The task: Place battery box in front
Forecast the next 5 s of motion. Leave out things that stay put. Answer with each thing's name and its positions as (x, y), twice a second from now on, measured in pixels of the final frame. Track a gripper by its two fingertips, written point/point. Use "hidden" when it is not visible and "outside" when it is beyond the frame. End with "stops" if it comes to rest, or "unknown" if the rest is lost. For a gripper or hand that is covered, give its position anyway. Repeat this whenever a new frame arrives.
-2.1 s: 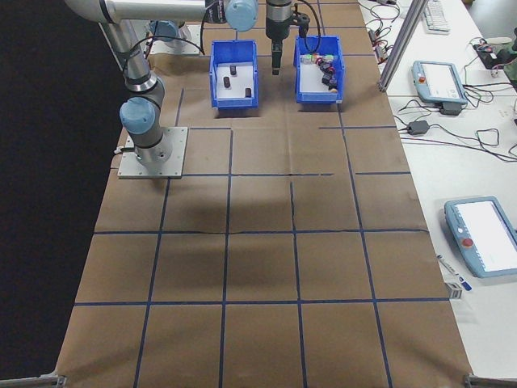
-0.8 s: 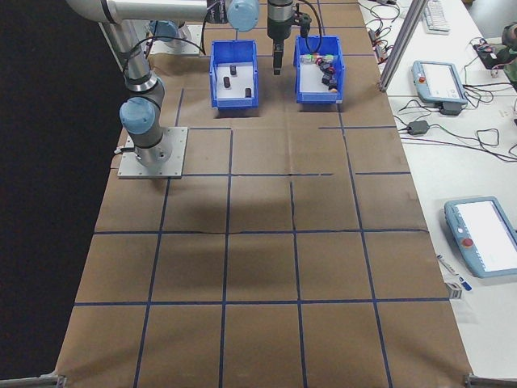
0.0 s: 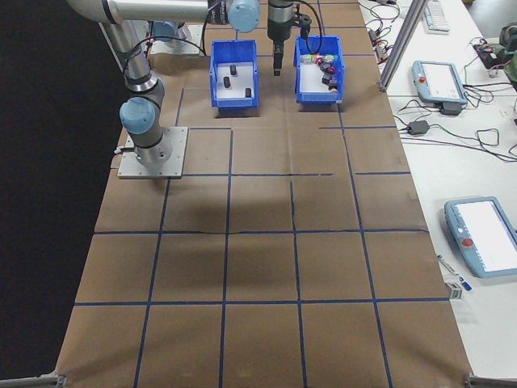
blue bin with black batteries: (234, 74) (234, 74) (234, 74) (234, 74) (234, 74) (234, 74) (235, 74) (236, 74) (237, 72) (244, 64) (257, 52)
blue bin with colored buttons: (319, 70) (319, 70) (319, 70) (319, 70) (319, 70) (319, 70) (319, 70) (319, 70) (319, 69) (326, 79) (337, 95)
robot's left gripper: outside/(238, 3) (210, 10)/(229, 16) (205, 31)/(225, 34) (208, 47)/(227, 49) (206, 58)/(225, 58) (207, 62)/(225, 63) (214, 68)/(220, 69) (217, 71)/(217, 71) (218, 70)/(218, 70) (217, 61)/(217, 61) (228, 48)/(228, 48)
robot's right gripper: (278, 60)/(277, 75) (278, 60)/(277, 76) (281, 59)/(287, 74) (288, 47)/(302, 58) (288, 40)/(308, 44) (291, 44)/(311, 44) (289, 50)/(308, 50) (292, 60)/(300, 60) (297, 60)/(297, 60) (311, 55)/(311, 55) (330, 71)/(330, 71)

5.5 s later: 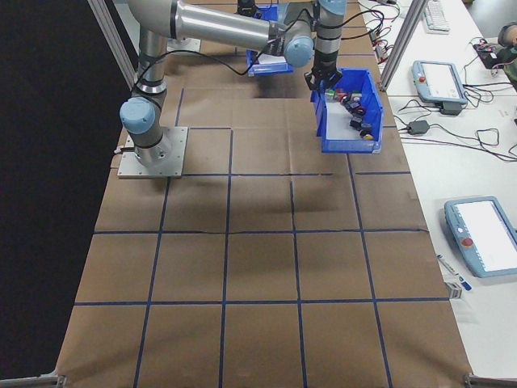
blue bin with black batteries: (269, 40) (293, 46) (303, 56) (310, 66) (314, 73) stops
blue bin with colored buttons: (348, 111) (314, 128) (300, 132) (290, 135) (280, 137) (269, 134) (257, 122) (246, 111) (243, 100) (244, 92) (245, 87)
robot's left gripper: (251, 38)/(251, 38) (273, 43)/(273, 43) (288, 55)/(288, 55) (292, 63)/(301, 63) (288, 57)/(307, 57) (284, 26)/(303, 27) outside outside outside outside outside
robot's right gripper: (320, 97)/(320, 97) (286, 114)/(286, 114) (264, 120)/(264, 120) (257, 123)/(257, 123) (255, 123)/(255, 123) (241, 121)/(241, 121) (228, 112)/(228, 112) (222, 99)/(222, 99) (222, 90)/(222, 90) (223, 79)/(223, 79) (216, 76)/(233, 74)

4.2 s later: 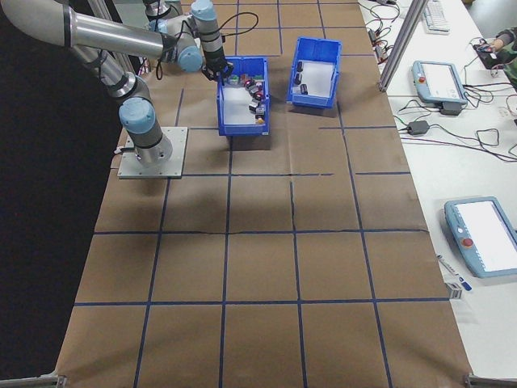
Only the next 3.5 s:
robot's right gripper: (223, 86)/(223, 86) (224, 77)/(225, 77) (215, 76)/(234, 74) (218, 72)/(237, 69) (227, 68)/(247, 68) (244, 68)/(263, 74) (266, 61)/(275, 75) (278, 60)/(280, 76)

